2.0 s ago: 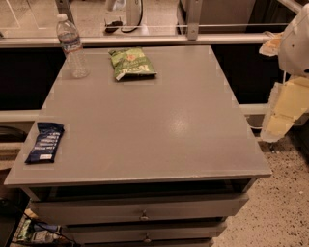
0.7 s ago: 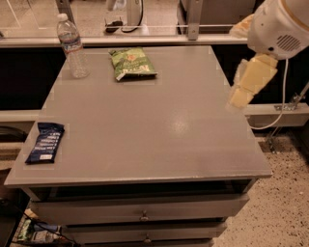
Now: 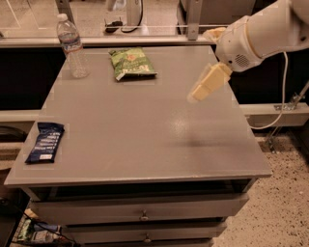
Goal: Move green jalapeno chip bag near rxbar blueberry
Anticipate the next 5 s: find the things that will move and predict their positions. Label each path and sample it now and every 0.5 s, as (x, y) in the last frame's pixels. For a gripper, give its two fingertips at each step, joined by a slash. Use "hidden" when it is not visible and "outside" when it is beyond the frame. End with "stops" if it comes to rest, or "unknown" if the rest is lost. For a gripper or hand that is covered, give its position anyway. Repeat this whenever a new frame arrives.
robot gripper with yellow fingers: (192, 99)/(204, 35) (182, 88)/(203, 27) (178, 84)/(201, 25) (169, 77)/(191, 23) (156, 68)/(179, 21) (146, 68)/(167, 26) (136, 74)/(155, 35) (130, 76)/(150, 37) (129, 78)/(147, 40) (127, 81)/(143, 44) (127, 84)/(140, 49)

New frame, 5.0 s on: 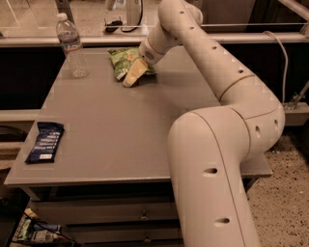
green jalapeno chip bag: (132, 64) (127, 67) (124, 68) (125, 66) (132, 61) (138, 55) (141, 53) (133, 62) (121, 79) (109, 98) (98, 117)
robot gripper with yellow fingers: (127, 84)/(140, 49) (126, 83)/(133, 61) (126, 80)/(129, 69) (127, 77)/(129, 70) (135, 70)/(136, 64) (142, 64)/(143, 58) (145, 62)/(146, 56) (139, 71)/(140, 64) (128, 87)/(129, 80) (118, 105)/(119, 96) (109, 123)/(109, 113)

